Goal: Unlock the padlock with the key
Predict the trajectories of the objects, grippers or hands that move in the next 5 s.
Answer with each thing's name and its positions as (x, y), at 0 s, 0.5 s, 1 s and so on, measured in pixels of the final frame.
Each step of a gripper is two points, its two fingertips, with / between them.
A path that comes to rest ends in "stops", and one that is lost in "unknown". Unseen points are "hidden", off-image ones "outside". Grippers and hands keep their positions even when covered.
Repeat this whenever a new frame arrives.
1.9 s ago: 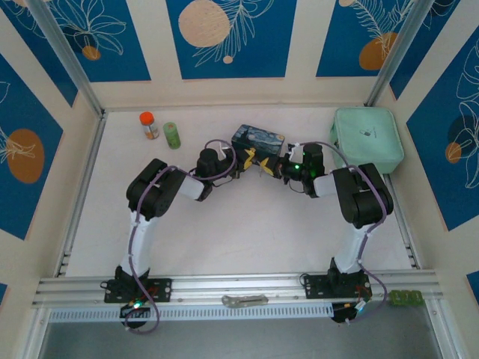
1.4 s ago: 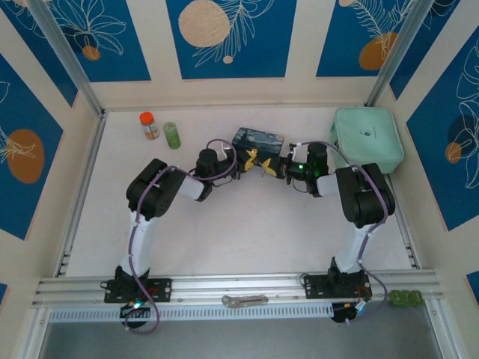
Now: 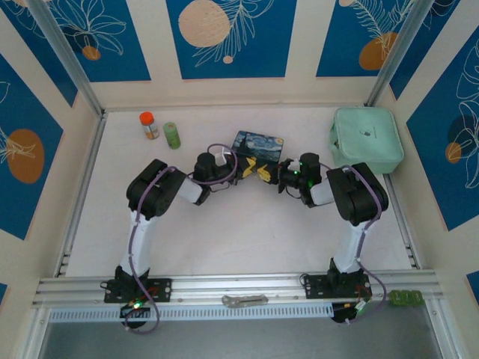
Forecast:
blue painted tin box: (257, 150) (256, 149) (256, 150) (259, 154) (263, 158) stops
small black padlock: (255, 168) (254, 164) (254, 164) (257, 169) (259, 175) (262, 178) hidden hidden hidden hidden hidden
silver keys: (260, 176) (260, 174) (260, 173) (261, 178) (263, 183) (264, 186) hidden hidden hidden hidden hidden
robot's left gripper: (258, 161)/(258, 160) (256, 157)/(256, 157) (255, 156)/(256, 156) (259, 160)/(260, 160) (263, 167)/(264, 166) stops
robot's right gripper: (261, 169)/(261, 169) (259, 167)/(259, 167) (261, 164)/(260, 167) (268, 168)/(264, 181) (286, 161)/(287, 176) (265, 162)/(279, 166) (264, 184)/(275, 178) (264, 179)/(271, 173) (263, 180)/(270, 173) (266, 183)/(273, 176) (264, 178)/(269, 173)

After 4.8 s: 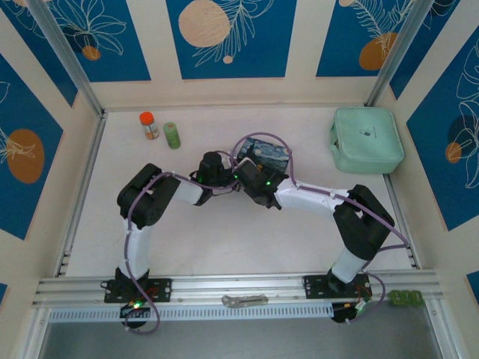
small black padlock: hidden hidden hidden hidden hidden hidden (257, 175) (257, 172) (260, 174) (256, 179) (253, 184)
silver keys: hidden hidden hidden hidden hidden hidden (258, 184) (260, 182) (263, 182) (261, 188) (258, 194)
robot's left gripper: (261, 168)/(261, 167) (260, 168)/(260, 166) (262, 164)/(262, 162) (262, 162)/(262, 161) (260, 161)/(260, 160) (258, 162)/(259, 161) (259, 166)/(259, 164) (259, 165)/(259, 164) (259, 165)/(259, 164) (255, 177)/(256, 176) (249, 184)/(251, 181)
robot's right gripper: (265, 180)/(271, 174) (262, 179)/(270, 172) (260, 183)/(268, 176) (267, 179)/(275, 172) (264, 173)/(270, 168) (265, 172)/(266, 172) (262, 180)/(262, 180) (261, 179)/(261, 179) (258, 174)/(267, 177) (268, 167)/(281, 171) (271, 168)/(284, 172)

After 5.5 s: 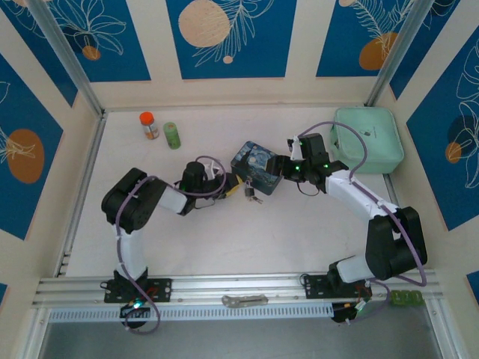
blue painted tin box: (258, 168) (259, 168) (259, 168) (259, 167) (260, 166) (261, 164) (261, 162) (262, 162) (263, 161) (263, 159) (257, 158)
robot's left gripper: (239, 181)/(243, 177) (239, 184)/(248, 180) (216, 165)/(228, 157) (212, 170)/(219, 160) (214, 169)/(220, 160) (215, 164)/(221, 155) (224, 147)/(234, 140) (237, 159)/(245, 154) (237, 159)/(243, 154) (238, 160)/(242, 156) (237, 163)/(241, 158)
robot's right gripper: (272, 167)/(286, 171) (269, 167)/(283, 170) (247, 191)/(260, 190) (246, 188)/(259, 187) (250, 188)/(259, 187) (255, 186)/(258, 185) (255, 185)/(257, 184) (255, 184)/(257, 183) (253, 182)/(255, 181) (253, 182)/(255, 181) (247, 179)/(248, 178)

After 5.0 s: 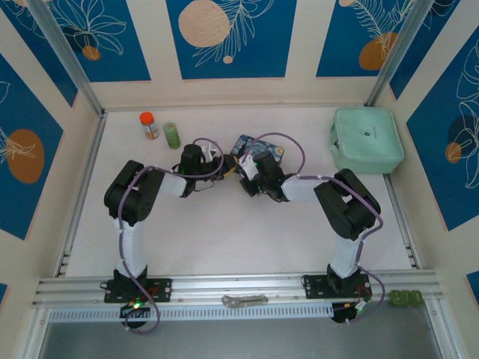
blue painted tin box: (257, 158) (255, 161) (254, 164) (254, 166) (253, 165) (251, 163) (248, 163) stops
small black padlock: hidden hidden (247, 185) (247, 185) (246, 185) (244, 183) (238, 182) (237, 183) stops
silver keys: (259, 194) hidden hidden hidden hidden hidden hidden hidden hidden (251, 196) (249, 195)
robot's left gripper: (237, 163)/(241, 158) (230, 154)/(236, 147) (222, 151)/(228, 144) (228, 151)/(236, 144) (232, 154)/(237, 150) (230, 156)/(235, 152) (225, 164)/(229, 159) (231, 178)/(233, 175) (234, 173)/(236, 170) stops
robot's right gripper: (247, 179)/(248, 178) (247, 179)/(249, 177) (248, 185)/(250, 183) (247, 188)/(249, 186) (247, 189)/(249, 187) (244, 185)/(246, 184) (241, 183)/(243, 182) (239, 184)/(240, 183) (238, 185)/(240, 183) (239, 189)/(244, 184) (257, 158)/(275, 160)

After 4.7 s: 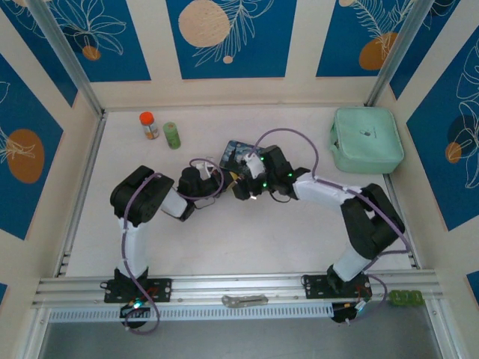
blue painted tin box: (245, 164) (245, 165) (239, 162) (233, 163) (228, 164) (223, 165) stops
small black padlock: (238, 185) (237, 186) (234, 185) (228, 185) (222, 185) (216, 185) (217, 186) (222, 201) (224, 209) (225, 215) (225, 219)
silver keys: (251, 196) (248, 195) (245, 194) (240, 193) (235, 192) (229, 191) (231, 193) (232, 205) (233, 214) (232, 223) (232, 230)
robot's left gripper: (237, 172)/(238, 172) (236, 173)/(236, 172) (229, 172)/(230, 172) (220, 174)/(220, 173) (215, 174)/(215, 174) (207, 176)/(207, 176) (209, 177)/(209, 177) (215, 191)/(215, 191) (222, 205)/(222, 205) (216, 206)/(226, 199) (160, 164)/(183, 155)
robot's right gripper: (238, 188)/(253, 179) (265, 159)/(283, 164) (263, 159)/(279, 167) (259, 159)/(275, 167) (256, 160)/(272, 168) (256, 160)/(272, 167) (252, 154)/(271, 159) (255, 159)/(276, 161) (261, 164)/(282, 166) (271, 166)/(295, 169) (309, 166)/(333, 169)

